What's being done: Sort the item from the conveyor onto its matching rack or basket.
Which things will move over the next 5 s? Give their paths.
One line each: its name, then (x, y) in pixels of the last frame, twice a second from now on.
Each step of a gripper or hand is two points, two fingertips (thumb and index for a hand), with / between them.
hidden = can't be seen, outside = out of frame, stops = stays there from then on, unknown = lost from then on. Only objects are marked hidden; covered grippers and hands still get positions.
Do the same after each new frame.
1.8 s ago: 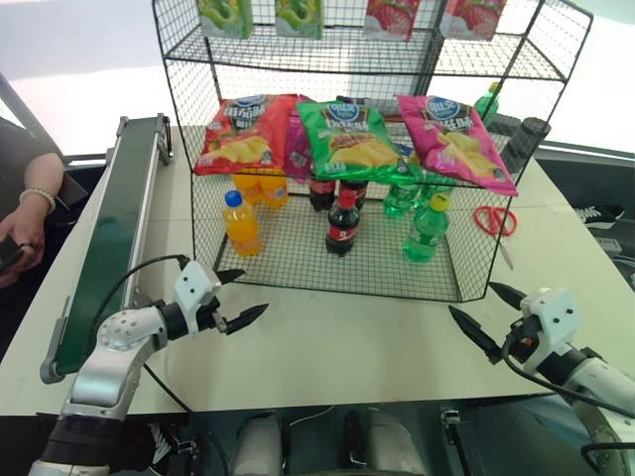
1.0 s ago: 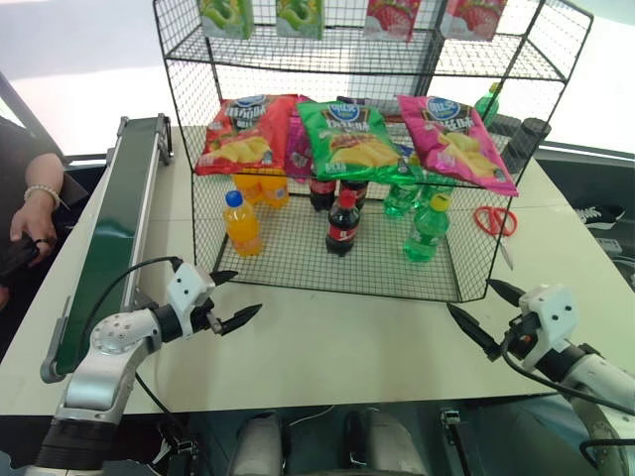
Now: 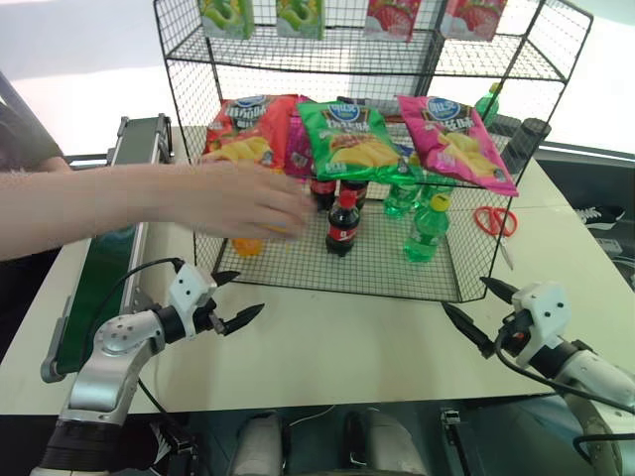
green soda bottle with yellow cap: (427, 230) (427, 230) (428, 228) (340, 191) (253, 155) (83, 94) (83, 98) (99, 108) (116, 119) (111, 131) (105, 144)
green chip bag: (352, 142) (375, 147) stops
left gripper: (241, 273)/(265, 303) (241, 273)/(265, 303) (241, 273)/(265, 303) (242, 273)/(265, 304) (242, 274)/(266, 304) (227, 263)/(256, 291) (181, 259)/(216, 276) (128, 259)/(170, 262) (74, 258)/(124, 248) (67, 262)/(116, 250) (59, 267)/(108, 253)
right gripper: (442, 302)/(479, 277) (440, 302)/(479, 279) (439, 302)/(476, 279) (438, 302)/(475, 278) (438, 301)/(474, 277) (428, 295)/(463, 269) (396, 305)/(427, 274) (358, 319)/(385, 282) (320, 333)/(343, 291) (316, 335)/(337, 290) (312, 337)/(331, 290)
hand on the left: outside outside outside outside (59, 239)/(68, 234) (51, 241)/(65, 239) (49, 242)/(64, 239) (48, 242)/(64, 240) (48, 243)/(63, 240) (46, 237)/(63, 237) (44, 230)/(62, 232)
hand on the right: (298, 185)/(317, 204) (422, 206)/(446, 210) (432, 206)/(457, 202) (324, 135)/(350, 125) (216, 64)/(243, 48) (55, 50)/(68, 43) outside outside outside outside outside

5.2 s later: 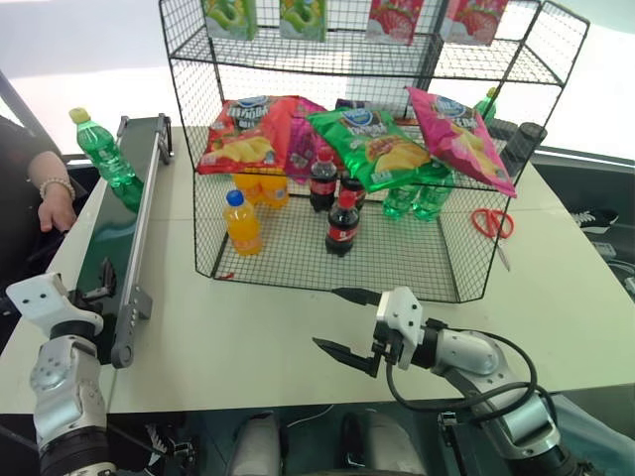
green soda bottle with yellow cap: (102, 150) (97, 166) (89, 185) (81, 205) (72, 226) (64, 249) (96, 252) (235, 245) (320, 272) (351, 276) (402, 253)
left gripper: (57, 272)/(107, 257) (58, 273)/(107, 257) (59, 270)/(109, 256) (63, 269)/(113, 255) (67, 268)/(117, 254) (59, 265)/(108, 251) (90, 261)/(134, 253) (222, 252)/(263, 267) (316, 268)/(335, 306) (331, 270)/(348, 311) (302, 259)/(326, 294)
right gripper: (312, 337)/(331, 291) (311, 336)/(331, 288) (306, 331)/(327, 282) (306, 330)/(326, 281) (305, 329)/(324, 281) (305, 328)/(325, 281) (309, 323)/(329, 276) (321, 311)/(342, 265) (318, 303)/(342, 259) (330, 289)/(355, 259) (381, 255)/(417, 242)

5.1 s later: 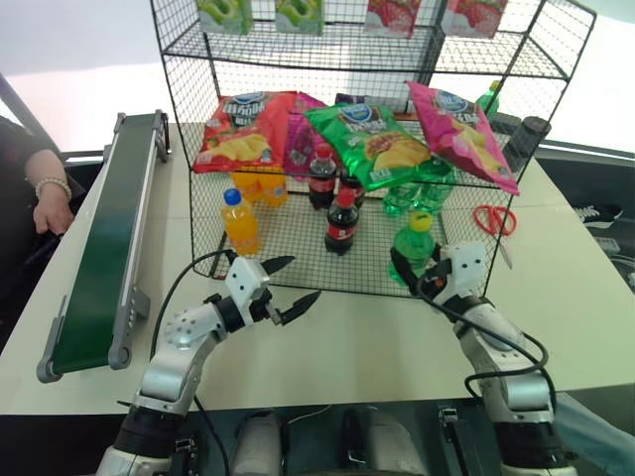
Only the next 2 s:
green soda bottle with yellow cap: (413, 249) (424, 239) stops
left gripper: (296, 257)/(321, 291) (301, 255)/(327, 290) (304, 254)/(331, 290) (297, 256)/(323, 292) (255, 248)/(281, 281)
right gripper: (391, 248)/(430, 239) (403, 235)/(445, 234) (406, 234)/(449, 233) (417, 264)/(458, 252) (425, 297)/(464, 270)

